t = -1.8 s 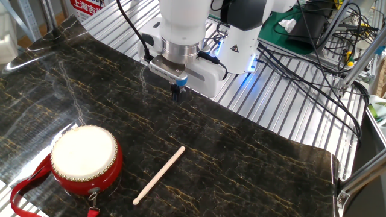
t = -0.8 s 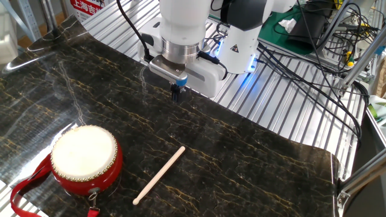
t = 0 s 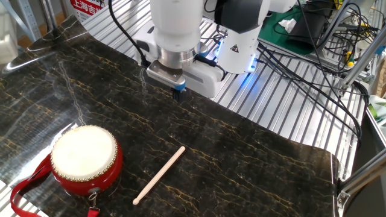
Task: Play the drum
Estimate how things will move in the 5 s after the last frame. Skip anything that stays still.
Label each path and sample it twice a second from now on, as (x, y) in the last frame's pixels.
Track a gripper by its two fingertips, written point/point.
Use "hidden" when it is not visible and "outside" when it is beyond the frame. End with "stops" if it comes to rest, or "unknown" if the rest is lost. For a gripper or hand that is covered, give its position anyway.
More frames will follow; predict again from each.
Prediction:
gripper: (177, 98)/(177, 98) (173, 105)/(173, 105) (170, 116)/(170, 116) (170, 120)/(170, 120) (171, 122)/(171, 122) (172, 123)/(172, 123) (178, 126)/(178, 126) (179, 126)/(179, 127) (175, 126)/(175, 126) (176, 126)/(176, 126) (175, 135)/(175, 135)

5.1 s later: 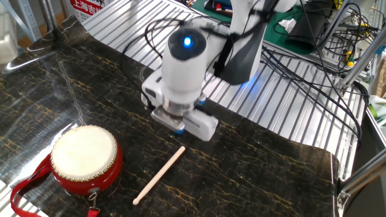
gripper: (175, 135)/(175, 135) (171, 147)/(171, 147) (170, 152)/(170, 152) (170, 153)/(170, 153) (171, 153)/(171, 153) (170, 159)/(170, 159) (172, 162)/(172, 162) (174, 158)/(174, 158) stops

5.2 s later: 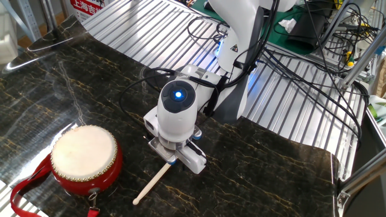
gripper: (174, 159)/(174, 159) (163, 153)/(183, 169) (162, 157)/(184, 171) (160, 155)/(180, 171) (160, 155)/(180, 171) (160, 155)/(180, 171) (160, 155)/(180, 171) (160, 155)/(180, 171) (166, 160)/(174, 166) (167, 162)/(169, 164) (167, 160)/(169, 162)

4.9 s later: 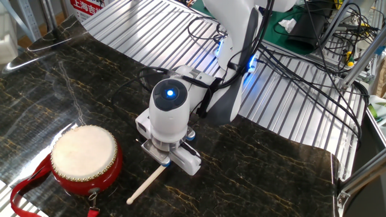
wooden drumstick: (155, 175) (154, 171) (147, 167) (142, 165) (134, 161) (123, 155) (115, 151) (104, 148) (113, 154) (128, 163) (127, 163)
gripper: (166, 162)/(168, 164) (167, 158)/(169, 160) (162, 152)/(164, 154) (158, 149)/(160, 151) (153, 147)/(155, 149) (148, 144)/(151, 145) (131, 137)/(133, 138) (115, 131)/(117, 133) (126, 138)/(128, 140) (141, 147)/(143, 149) (141, 149)/(144, 150)

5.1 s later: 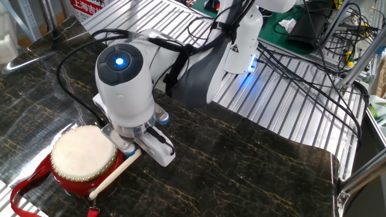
wooden drumstick: (127, 163) (113, 165) (100, 161) (90, 157) (82, 154) (80, 154) (79, 154) (76, 151) stops
gripper: (141, 149)/(143, 151) (130, 150)/(132, 152) (124, 149)/(126, 151) (105, 143)/(107, 145) (98, 139)/(100, 141) (98, 140)/(99, 142) (97, 141)/(99, 143) (91, 135)/(93, 137) (96, 137)/(98, 139) stops

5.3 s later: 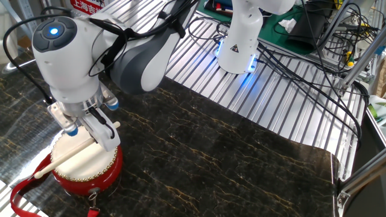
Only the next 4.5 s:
wooden drumstick: (77, 150) (77, 150) (76, 151) (77, 152) (80, 156) stops
gripper: (96, 138)/(97, 140) (96, 138)/(97, 140) (95, 138)/(97, 140) (95, 138)/(97, 140) (95, 138)/(97, 140) (87, 128)/(104, 150) (94, 129)/(113, 151) (100, 131)/(124, 150) stops

